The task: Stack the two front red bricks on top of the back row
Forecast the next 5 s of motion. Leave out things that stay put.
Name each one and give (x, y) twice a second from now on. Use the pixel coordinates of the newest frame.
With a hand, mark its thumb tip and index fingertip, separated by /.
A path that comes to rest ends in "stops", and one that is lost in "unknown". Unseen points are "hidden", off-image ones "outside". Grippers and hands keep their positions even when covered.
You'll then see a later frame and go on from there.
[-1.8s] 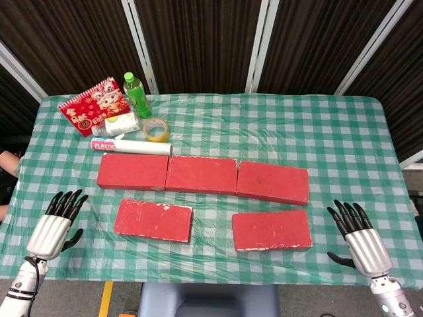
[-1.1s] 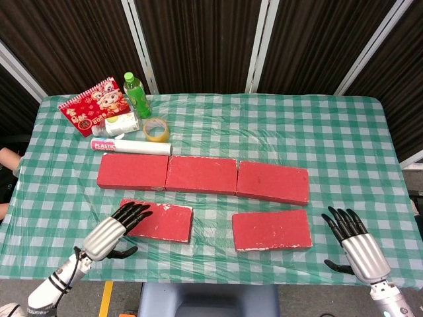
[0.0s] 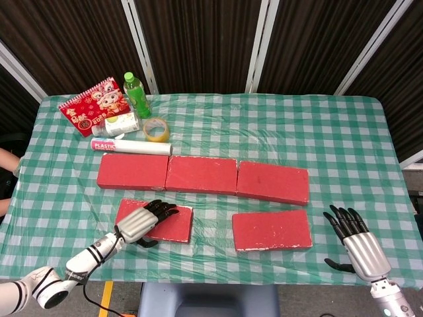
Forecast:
red brick with chipped edges: (154, 221) (154, 220) (151, 217) (151, 217) (147, 213) (150, 191) (166, 171) stops
left robot hand: (157, 242)/(178, 211) (154, 238)/(174, 208) (149, 236)/(169, 205) (149, 235)/(168, 203) (145, 231)/(164, 197) (148, 210)/(164, 174) (165, 188)/(180, 153) (170, 186)/(184, 152) stops
right robot hand: (325, 260)/(324, 213) (327, 259)/(325, 213) (326, 260)/(324, 214) (325, 261)/(323, 214) (325, 261)/(323, 215) (328, 258)/(328, 211) (334, 252)/(336, 205) stops

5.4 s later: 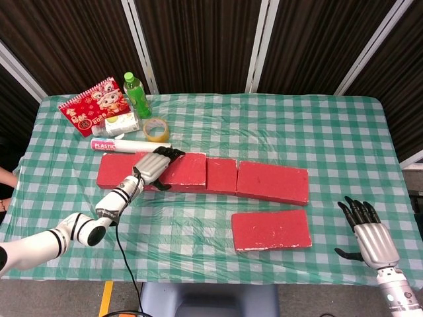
red brick with chipped edges: (272, 230) (272, 230) (272, 230) (272, 230) (272, 230) (271, 230) (269, 228) (269, 207) (267, 170) (260, 169) (251, 173)
left robot hand: (171, 186)/(184, 154) (171, 186)/(185, 154) (170, 185)/(186, 154) (148, 199)/(162, 166) (105, 224)/(114, 188) (90, 233)/(96, 196) (90, 232)/(95, 196) (90, 232)/(94, 196) stops
right robot hand: (335, 249)/(338, 203) (336, 249)/(339, 202) (334, 249)/(337, 203) (320, 252)/(319, 206) (290, 254)/(283, 209) (267, 252)/(256, 210) (259, 250)/(250, 207) (257, 229)/(252, 185) (252, 190)/(253, 147) (245, 187)/(246, 147) (238, 190)/(237, 152)

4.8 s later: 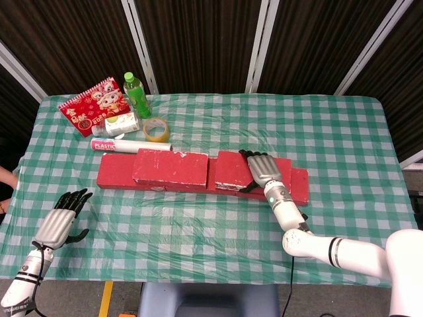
red brick with chipped edges: (253, 173) (248, 173) stops
right robot hand: (240, 190)/(239, 151) (235, 191)/(233, 152) (232, 191)/(231, 151) (232, 192)/(230, 152) (232, 192)/(230, 152) (233, 192)/(231, 152) (241, 189)/(239, 148) (252, 186)/(251, 145) (294, 194)/(292, 152) (297, 206)/(293, 169) (289, 212)/(284, 175)

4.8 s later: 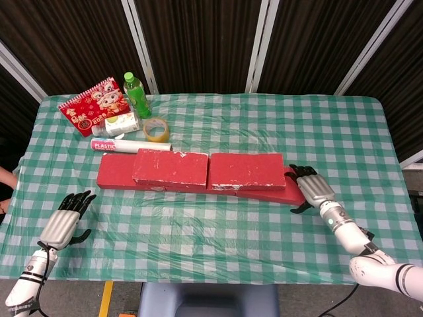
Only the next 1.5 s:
red brick with chipped edges: (248, 172) (244, 172) (241, 173) (239, 174)
right robot hand: (291, 211)/(285, 174) (286, 213)/(282, 176) (284, 216)/(278, 179) (284, 217)/(277, 180)

